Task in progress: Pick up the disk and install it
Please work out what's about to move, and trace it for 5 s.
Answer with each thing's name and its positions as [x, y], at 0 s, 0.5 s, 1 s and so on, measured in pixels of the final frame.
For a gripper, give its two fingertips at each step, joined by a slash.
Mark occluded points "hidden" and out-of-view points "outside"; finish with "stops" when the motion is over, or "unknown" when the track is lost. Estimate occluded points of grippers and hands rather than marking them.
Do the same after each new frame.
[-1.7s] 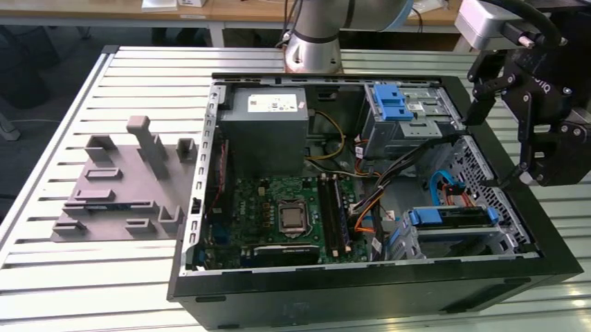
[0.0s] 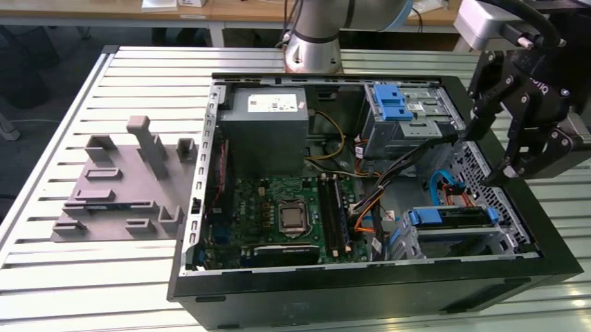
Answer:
gripper: [473, 139]/[496, 178] [468, 142]/[490, 181] [467, 147]/[486, 181] [468, 150]/[484, 179] [467, 152]/[483, 180] [466, 157]/[479, 181] [465, 158]/[478, 182] [465, 158]/[478, 182] [464, 159]/[477, 183] [463, 162]/[475, 185] [463, 164]/[475, 187]

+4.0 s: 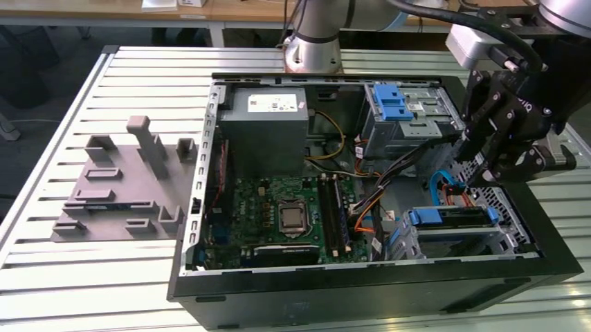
gripper: [464, 159]/[477, 183] [463, 162]/[475, 185] [463, 164]/[475, 187] [461, 168]/[473, 191] [459, 171]/[471, 194] [458, 171]/[470, 194] [456, 173]/[468, 195] [454, 175]/[465, 198] [454, 179]/[463, 197] [456, 186]/[459, 192] [457, 187]/[459, 191]

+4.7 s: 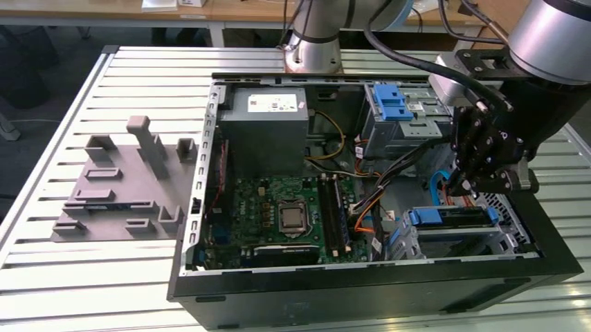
gripper: [457, 187]/[459, 191] [458, 190]/[460, 194] [458, 194]/[460, 198] [459, 196]/[461, 200] [459, 200]/[462, 204] stops

